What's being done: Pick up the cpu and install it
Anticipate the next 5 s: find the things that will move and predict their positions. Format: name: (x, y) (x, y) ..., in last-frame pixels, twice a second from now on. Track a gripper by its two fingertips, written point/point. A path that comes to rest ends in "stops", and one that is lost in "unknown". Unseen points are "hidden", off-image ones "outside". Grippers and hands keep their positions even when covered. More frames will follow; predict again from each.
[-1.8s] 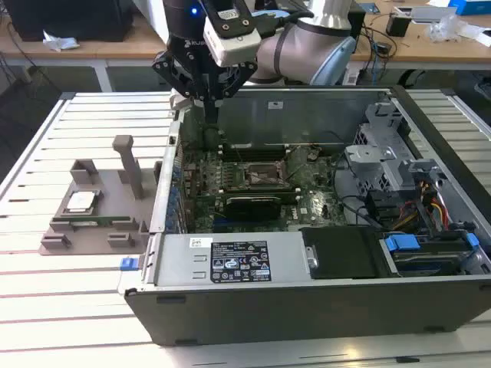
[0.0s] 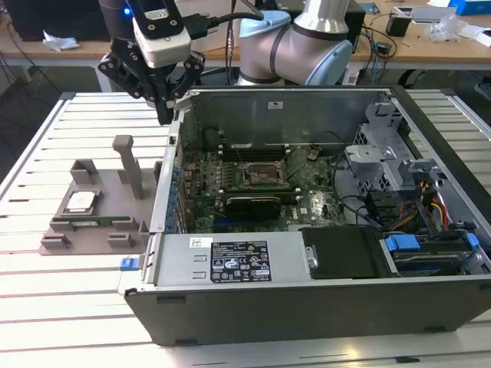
gripper: (169, 122)/(168, 122) (162, 122)/(161, 122) (153, 122)/(152, 122) (145, 122)/(145, 122) (135, 122)/(135, 122) (129, 122)/(129, 122) (120, 122)/(120, 122) (113, 122)/(113, 122) (99, 122)/(99, 122) (91, 122)/(91, 122) (83, 122)/(82, 122)

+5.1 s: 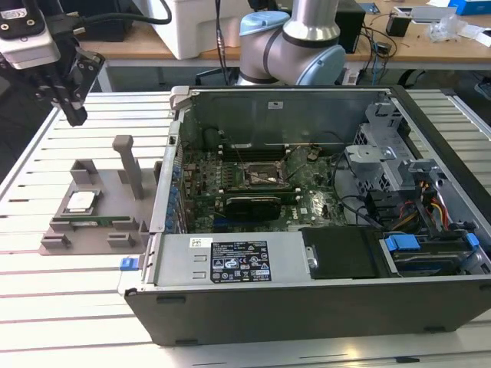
gripper: (81, 122)/(81, 122) (74, 122)/(74, 122) (67, 122)/(67, 122) (54, 122)/(53, 122) (44, 122)/(43, 122) (35, 122)/(34, 122) (27, 123)/(27, 123) (18, 123)/(17, 123) (11, 123)/(11, 123) (5, 123)/(5, 123) outside

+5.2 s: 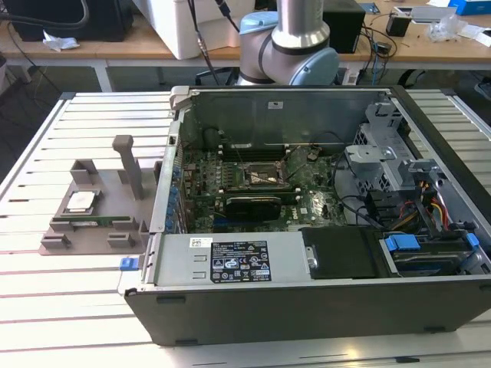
gripper: outside outside outside outside outside outside (1, 121)/outside (2, 126)/outside (10, 129)/outside (15, 133)/outside (18, 138)/outside

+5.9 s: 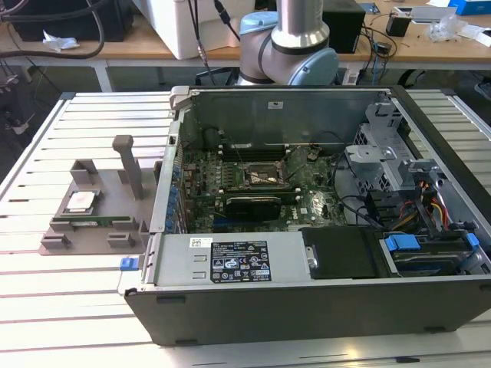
gripper: (24, 145)/outside (26, 148)/outside (28, 151)/outside (30, 153)/outside (31, 156)/outside (33, 159)/outside (36, 163)/(3, 162) (38, 166)/(5, 165) (40, 168)/(7, 167) (42, 171)/(9, 170) (44, 174)/(12, 173)

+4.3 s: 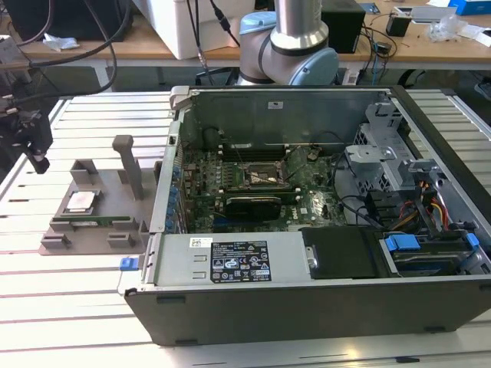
gripper: (41, 170)/(9, 169) (43, 173)/(11, 172) (45, 176)/(13, 175) (47, 179)/(15, 178) (48, 182)/(17, 180) (51, 186)/(20, 185) (53, 188)/(22, 187) (54, 191)/(24, 190) (56, 194)/(26, 193) (58, 197)/(29, 196) (62, 199)/(32, 198)

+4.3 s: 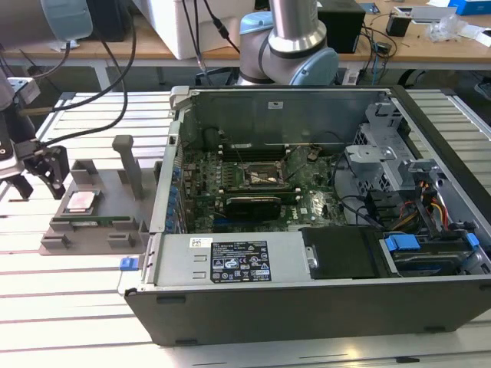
gripper: (57, 196)/(28, 195) (60, 199)/(31, 198) (68, 199)/(39, 198) (77, 200)/(48, 200) (84, 199)/(55, 200) (88, 197)/(59, 199) (89, 197)/(61, 199) (91, 200)/(63, 202) stops

